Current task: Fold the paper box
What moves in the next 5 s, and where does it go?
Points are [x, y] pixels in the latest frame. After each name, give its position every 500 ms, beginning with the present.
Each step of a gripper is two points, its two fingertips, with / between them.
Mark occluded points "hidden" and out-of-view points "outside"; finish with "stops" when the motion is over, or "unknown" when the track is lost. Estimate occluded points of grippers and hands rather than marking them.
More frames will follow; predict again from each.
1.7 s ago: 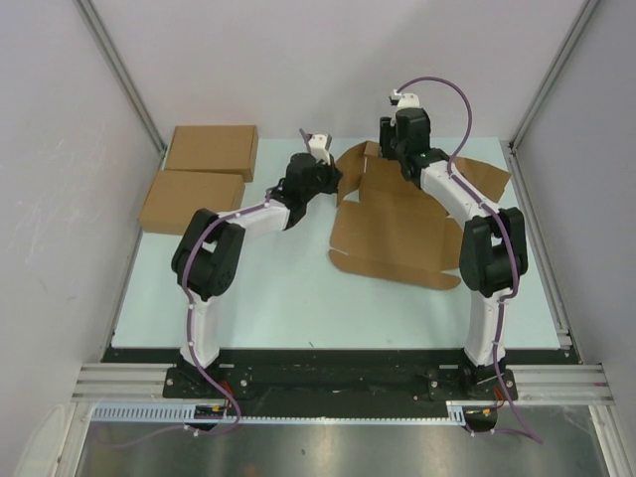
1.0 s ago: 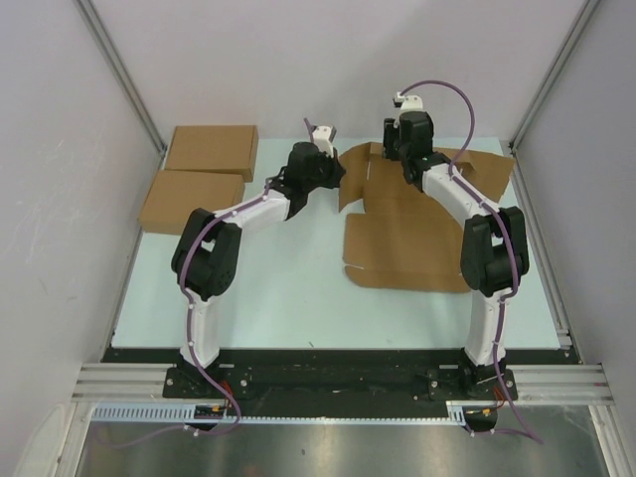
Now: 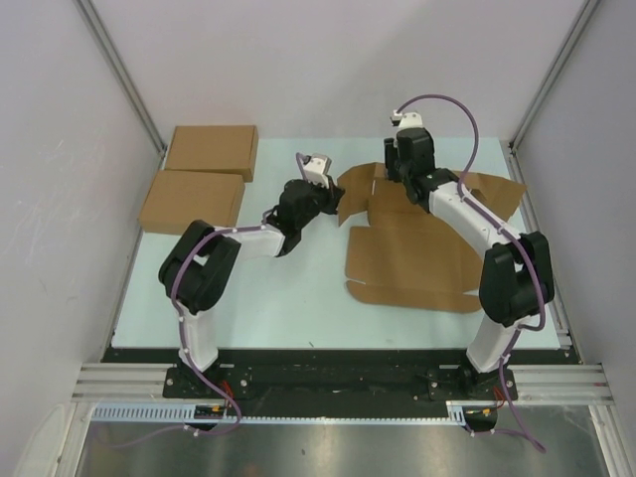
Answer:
unfolded brown cardboard box: [421, 237] [422, 247] [421, 257] [420, 260] [417, 263] stops
robot's left gripper: [344, 189]/[344, 189] [359, 198]/[359, 198] [370, 209]/[370, 209] [369, 214]/[369, 214] [373, 217]/[373, 217] [372, 218]/[372, 218] [371, 218]/[371, 218] [368, 220]/[376, 222] [358, 221]/[371, 225] [333, 201]/[346, 205] [360, 213]/[372, 223]
robot's right gripper: [390, 166]/[401, 164] [391, 174]/[403, 172] [392, 178]/[404, 177] [393, 180]/[410, 178] [428, 167]/[446, 167] [404, 184]/[422, 181] [399, 189]/[415, 185] stops

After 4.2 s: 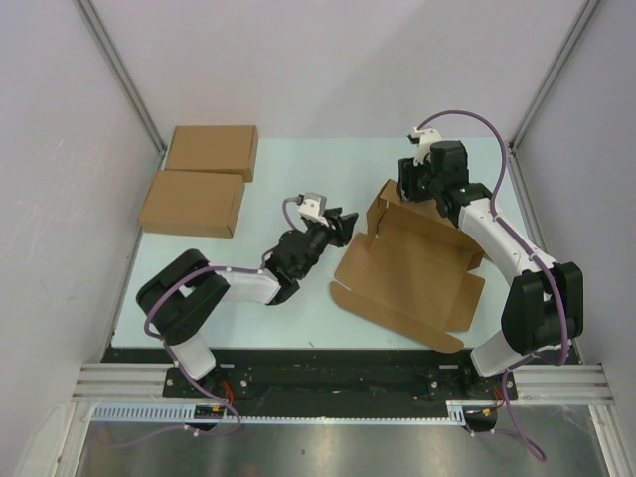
unfolded brown cardboard box: [414, 263] [414, 263] [414, 263] [414, 263] [414, 263] [415, 263] [405, 265] [392, 267] [377, 267] stops
robot's left gripper: [342, 208]/[356, 212] [350, 208]/[362, 215] [364, 214]/[375, 225] [345, 203]/[350, 206] [367, 216]/[371, 219] [378, 219]/[384, 225] [381, 210]/[392, 218] [371, 207]/[384, 218] [365, 205]/[379, 216] [365, 207]/[378, 218] [361, 197]/[375, 210]

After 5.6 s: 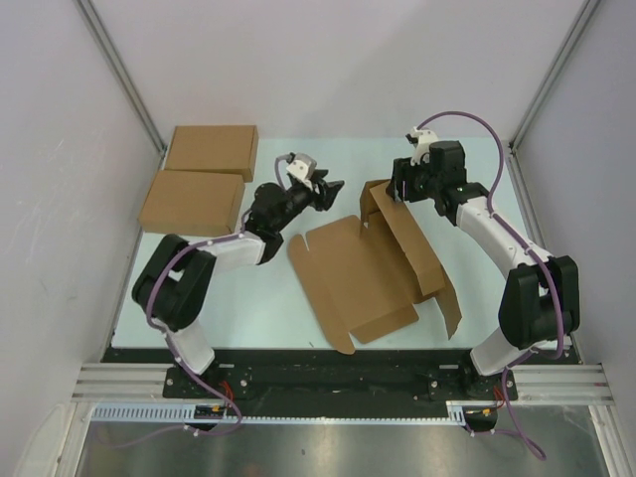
unfolded brown cardboard box: [373, 267] [372, 266] [380, 265] [385, 265] [389, 264] [389, 264] [389, 264] [390, 264] [391, 264] [393, 264] [392, 259]
robot's left gripper: [329, 172]/[343, 181] [346, 189]/[359, 201] [356, 192]/[368, 205] [362, 191]/[373, 205] [367, 194]/[378, 209] [371, 195]/[381, 210] [374, 193]/[384, 207] [377, 195]/[379, 196] [378, 193]/[385, 199] [380, 193]/[380, 193] [364, 192]/[364, 192]

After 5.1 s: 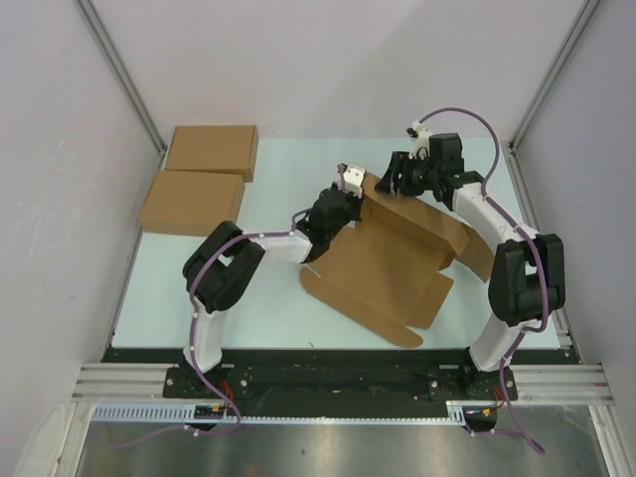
unfolded brown cardboard box: [392, 258] [386, 258] [384, 256] [387, 256] [389, 258] [387, 258] [388, 257] [393, 255] [392, 257] [379, 254] [366, 255]
robot's left gripper: [361, 192]/[361, 192] [352, 201]/[359, 204] [359, 200]/[364, 201] [368, 200]/[368, 200] [351, 206]/[359, 208] [355, 204]/[370, 207] [363, 200]/[372, 199] [366, 199]/[372, 199] [356, 208]/[356, 208] [334, 211]/[334, 211] [318, 215]/[318, 215]
robot's right gripper: [379, 188]/[393, 188] [378, 186]/[390, 185] [381, 183]/[391, 183] [384, 181]/[394, 181] [377, 184]/[388, 184] [378, 183]/[389, 183] [381, 179]/[391, 179] [381, 178]/[391, 178] [375, 182]/[391, 183] [380, 178]/[401, 179] [410, 147]/[434, 154]

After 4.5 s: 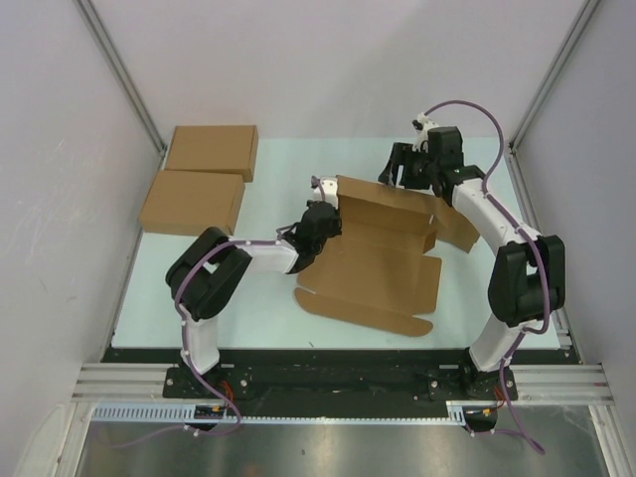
unfolded brown cardboard box: [379, 254] [366, 255] [365, 250] [363, 249] [356, 249] [355, 249] [355, 247] stops
robot's left gripper: [334, 211]/[334, 211] [318, 215]/[318, 215] [311, 217]/[311, 217] [308, 217]/[308, 217] [303, 214]/[303, 214] [303, 213]/[303, 213] [303, 212]/[303, 212] [303, 212]/[303, 212] [302, 213]/[302, 213] [305, 210]/[305, 210] [306, 208]/[306, 208]
robot's right gripper: [380, 178]/[401, 179] [410, 147]/[434, 154] [386, 188]/[407, 195] [441, 175]/[463, 187] [442, 185]/[452, 190] [400, 218]/[421, 214] [416, 208]/[429, 204] [415, 208]/[417, 208] [417, 206]/[417, 206] [407, 205]/[417, 204] [416, 197]/[416, 197]

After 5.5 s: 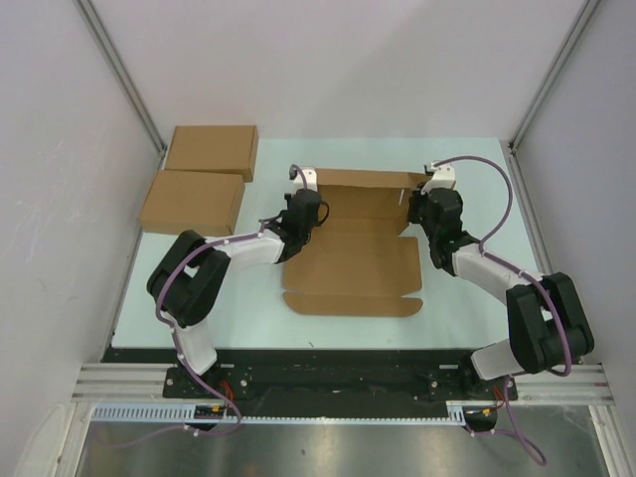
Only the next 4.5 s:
robot's left gripper: [307, 206]/[307, 206] [307, 207]/[307, 207] [315, 198]/[315, 198] [319, 201]/[319, 201] [317, 202]/[317, 202] [317, 203]/[317, 203] [316, 204]/[316, 204] [314, 204]/[314, 204] stops
robot's right gripper: [412, 197]/[412, 197] [401, 195]/[401, 195] [410, 176]/[425, 174] [415, 186]/[429, 184] [419, 193]/[432, 191] [421, 199]/[425, 198] [416, 198]/[416, 198] [393, 197]/[405, 200] [420, 195]/[442, 200] [410, 243]/[423, 247]

